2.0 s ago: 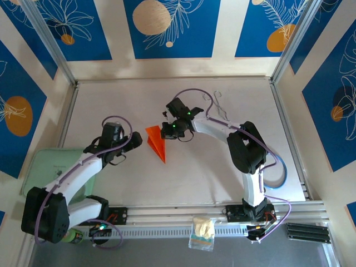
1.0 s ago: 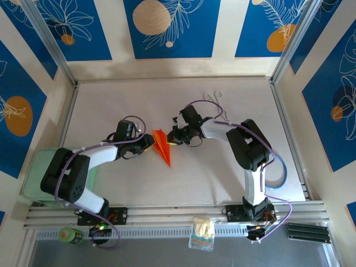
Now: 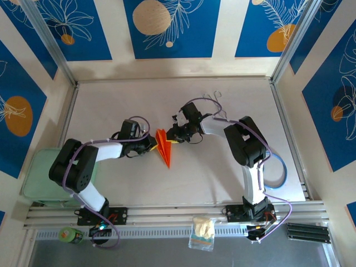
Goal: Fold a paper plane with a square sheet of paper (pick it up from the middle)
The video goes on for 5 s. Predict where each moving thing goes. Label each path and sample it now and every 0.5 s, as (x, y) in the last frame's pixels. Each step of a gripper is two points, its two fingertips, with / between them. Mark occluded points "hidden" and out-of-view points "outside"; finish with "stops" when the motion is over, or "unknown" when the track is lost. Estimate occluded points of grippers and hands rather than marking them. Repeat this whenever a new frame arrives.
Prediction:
robot's left gripper: (158, 144)/(158, 144) (157, 142)/(157, 142) (154, 144)/(155, 144) (152, 147)/(155, 145) (158, 150)/(161, 148) (162, 151)/(164, 149) (168, 152)/(171, 149) (167, 154)/(172, 152) (165, 156)/(172, 154) (164, 155)/(168, 154) (167, 154)/(167, 154)
robot's right gripper: (167, 140)/(169, 141) (171, 141)/(171, 141) (175, 141)/(175, 142) (174, 142)/(174, 142) stops

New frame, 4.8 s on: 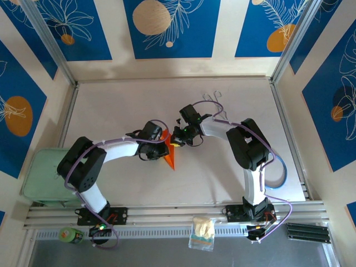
orange folded paper plane: (167, 147) (165, 145) (163, 145) (161, 146) (160, 144) (165, 133) (169, 121) (170, 119) (170, 118) stops
robot's left gripper: (166, 155)/(168, 154) (164, 150)/(164, 150) (157, 148)/(157, 148) (156, 151)/(158, 151) (157, 151)/(158, 152) (166, 125)/(167, 125) (168, 122)/(169, 122) (167, 124)/(170, 124) (165, 123)/(171, 123) (164, 123)/(172, 122) (163, 116)/(173, 114)
robot's right gripper: (172, 144)/(172, 144) (180, 131)/(187, 134) (188, 133)/(199, 137) (189, 132)/(199, 136) (188, 132)/(199, 136) (194, 129)/(205, 133) (197, 130)/(207, 134) stops

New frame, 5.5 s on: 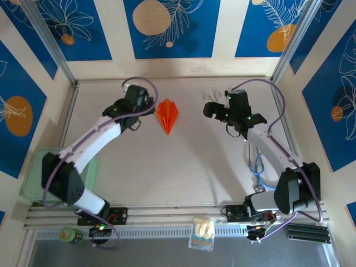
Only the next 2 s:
robot's left gripper: (127, 106)/(148, 102) (98, 130)/(119, 128) (103, 132)/(122, 132) (107, 129)/(126, 130) (107, 126)/(126, 128)
robot's right gripper: (209, 109)/(227, 113) (235, 121)/(255, 127) (230, 127)/(249, 129) (226, 126)/(244, 126) (227, 124)/(245, 124)

